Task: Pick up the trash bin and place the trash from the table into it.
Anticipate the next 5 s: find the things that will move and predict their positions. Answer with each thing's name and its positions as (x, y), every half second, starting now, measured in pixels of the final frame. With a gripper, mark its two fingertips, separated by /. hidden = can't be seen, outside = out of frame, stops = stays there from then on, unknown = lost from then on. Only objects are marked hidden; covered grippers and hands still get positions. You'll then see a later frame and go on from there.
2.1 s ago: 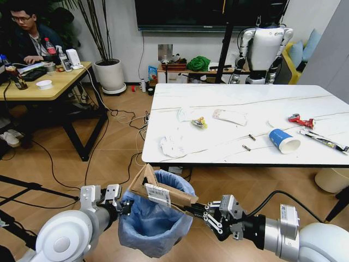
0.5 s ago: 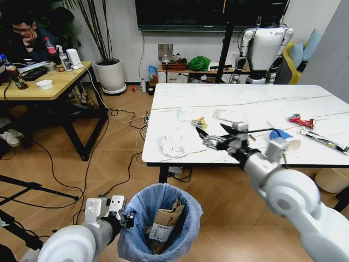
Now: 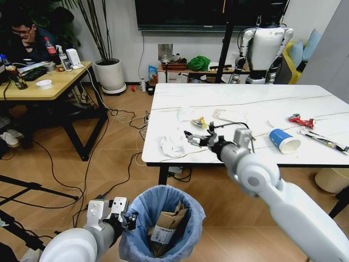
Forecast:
trash bin with blue liner: (161, 226) (163, 227) (164, 225) (164, 224) (163, 223) (162, 222) (162, 222) (162, 222) (163, 222) (165, 224) (168, 228)
brown cardboard piece: (167, 228) (168, 228) (170, 227) (169, 226) (169, 224) (168, 223) (168, 222) (168, 223) (169, 224) (172, 225) (175, 228)
crumpled white paper: (173, 144) (173, 144) (173, 144) (174, 144) (174, 137) (171, 141) (164, 173) (162, 212) (162, 231) (163, 237) (165, 241)
robot's right gripper: (207, 131)/(188, 133) (188, 137)/(170, 137) (183, 142)/(169, 143) (177, 141)/(173, 141) (177, 137)/(177, 137) (175, 132)/(175, 132) (169, 164)/(169, 164) (168, 191)/(167, 192) (171, 199)/(161, 213) (214, 134)/(195, 138) (236, 124)/(217, 124)

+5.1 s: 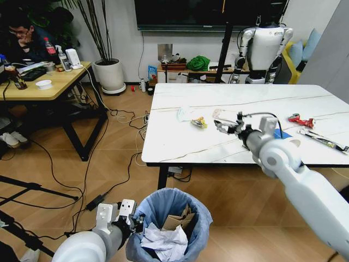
trash bin with blue liner: (169, 228) (169, 228) (169, 226) (168, 225) (168, 224) (167, 223) (166, 223) (163, 222) (163, 221) (163, 222) (162, 223)
brown cardboard piece: (176, 229) (176, 229) (176, 227) (176, 227) (175, 226) (175, 224) (173, 224) (171, 222) (170, 222) (170, 223) (169, 225)
crumpled white paper: (165, 242) (165, 242) (165, 241) (165, 240) (164, 239) (164, 237) (163, 236) (161, 234) (162, 234) (161, 235) (159, 237)
yellow and silver snack wrapper: (200, 123) (200, 123) (200, 123) (202, 121) (201, 120) (202, 113) (185, 115) (161, 150) (153, 184) (156, 204) (159, 222)
robot's left gripper: (144, 215)/(144, 215) (144, 215)/(144, 215) (143, 214)/(144, 214) (143, 213)/(144, 213) (143, 212)/(143, 212) (143, 211)/(143, 211) (142, 211)/(142, 211) (138, 209)/(138, 209) (139, 209)/(140, 209) (140, 209)/(140, 209) (138, 212)/(138, 212)
robot's right gripper: (235, 121)/(216, 121) (215, 120)/(198, 120) (211, 123)/(196, 123) (210, 123)/(200, 124) (206, 124)/(206, 124) (207, 119)/(207, 119) (196, 116)/(195, 116) (170, 157)/(170, 157) (164, 187)/(164, 187) (165, 194)/(158, 202) (181, 159)/(163, 171)

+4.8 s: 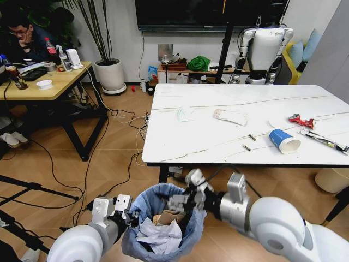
light blue face mask: (186, 114) (186, 114) (186, 114) (186, 114) (186, 114) (186, 114) (187, 110) (189, 104) (191, 98) (184, 123) (178, 147)
robot's right gripper: (171, 181)/(158, 195) (198, 124)/(178, 128) (200, 93)/(181, 91) (180, 101)/(162, 99) (191, 110)/(175, 110) (193, 113)/(179, 113) (190, 116)/(183, 116) (187, 116)/(187, 116) (192, 104)/(192, 104) (186, 106)/(186, 106) (176, 134)/(176, 135)

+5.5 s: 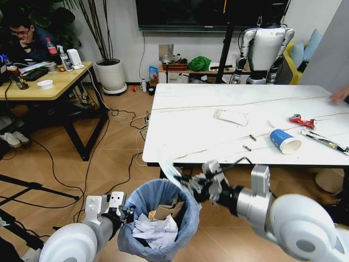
trash bin with blue liner: (159, 220) (159, 221) (161, 222) (162, 227) (163, 228) (163, 228) (161, 227) (161, 225) (159, 225) stops
brown cardboard piece: (166, 219) (167, 221) (168, 223) (170, 228) (171, 229) (171, 229) (170, 228) (170, 227) (168, 227) stops
crumpled white paper: (156, 231) (158, 232) (159, 235) (160, 240) (160, 242) (159, 243) (157, 243) (155, 242) (154, 242) stops
yellow and silver snack wrapper: (155, 218) (156, 219) (158, 221) (159, 225) hidden hidden hidden hidden hidden hidden hidden
light blue face mask: (171, 171) (178, 193) (183, 199) (171, 191) (167, 207) (163, 224) (158, 233) (157, 232) (156, 232) stops
blue paper cup: (286, 141) (286, 141) (286, 141) (286, 141) (286, 141) (286, 141) (286, 141) (286, 141) (286, 141) (278, 142) (268, 142)
robot's left gripper: (134, 207)/(134, 207) (135, 209)/(135, 209) (137, 211)/(137, 211) (139, 215)/(139, 215) (142, 217)/(142, 217) (141, 217)/(141, 217) (137, 215)/(137, 215) (136, 212)/(136, 212) (134, 212)/(135, 212) stops
robot's right gripper: (175, 174)/(175, 174) (185, 200)/(185, 200) (190, 208)/(190, 208) (179, 201)/(179, 201) (170, 209)/(168, 213) (177, 198)/(165, 214) (220, 142)/(200, 148) (266, 141)/(240, 142) (266, 151)/(241, 150) (267, 151)/(242, 150) (269, 150)/(244, 149)

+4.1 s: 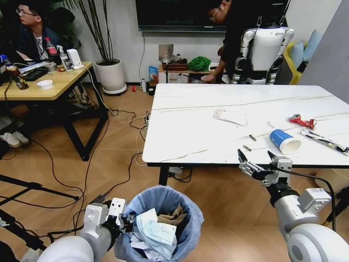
trash bin with blue liner: (159, 225) (158, 226) (158, 227) (157, 228) (157, 228) (155, 229) (151, 238) (150, 240) (150, 240) (150, 237) (151, 228)
brown cardboard piece: (168, 227) (167, 228) (167, 229) (166, 229) (166, 230) (164, 231) (159, 241) (158, 243) (158, 242) (159, 239) (161, 229)
crumpled white paper: (153, 242) (153, 243) (152, 244) (152, 245) (151, 246) (150, 247) (144, 256) (143, 259) (143, 258) (143, 255) (146, 245)
light blue face mask: (155, 233) (155, 233) (155, 234) (154, 235) (154, 236) (153, 237) (147, 246) (146, 248) (146, 247) (146, 244) (148, 234)
blue paper cup: (286, 141) (276, 142) (266, 142) (255, 142) (241, 142) (236, 142) (235, 142) (235, 142) (235, 142) (236, 140) (220, 139)
robot's left gripper: (134, 213)/(134, 213) (134, 214)/(134, 214) (133, 215)/(134, 215) (133, 216)/(133, 216) (132, 216)/(132, 216) (131, 217)/(131, 217) (126, 227)/(126, 227) (123, 232)/(123, 232) (123, 231)/(123, 231) (124, 227)/(124, 227) (126, 216)/(126, 216)
robot's right gripper: (265, 151)/(240, 151) (268, 151)/(242, 150) (270, 150)/(245, 149) (270, 150)/(244, 150) (269, 151)/(244, 150) (269, 152)/(245, 151) (263, 149)/(241, 149) (259, 146)/(239, 146) (254, 141)/(241, 141) (246, 140)/(245, 140) (234, 138)/(234, 138)

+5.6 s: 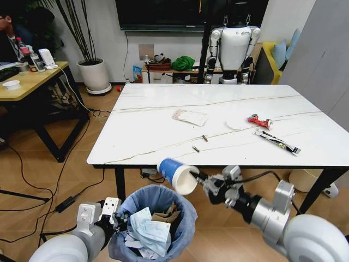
blue paper cup: (178, 176) (169, 199) (167, 209) stops
robot's right gripper: (196, 163)/(196, 163) (183, 196)/(183, 196) (188, 195)/(178, 205) (205, 165)/(186, 176) (207, 177)/(188, 189) (205, 189)/(186, 204) (203, 193)/(184, 209) (208, 154)/(187, 165) (206, 135)/(189, 139) (202, 143)/(189, 146) (204, 146)/(192, 149)

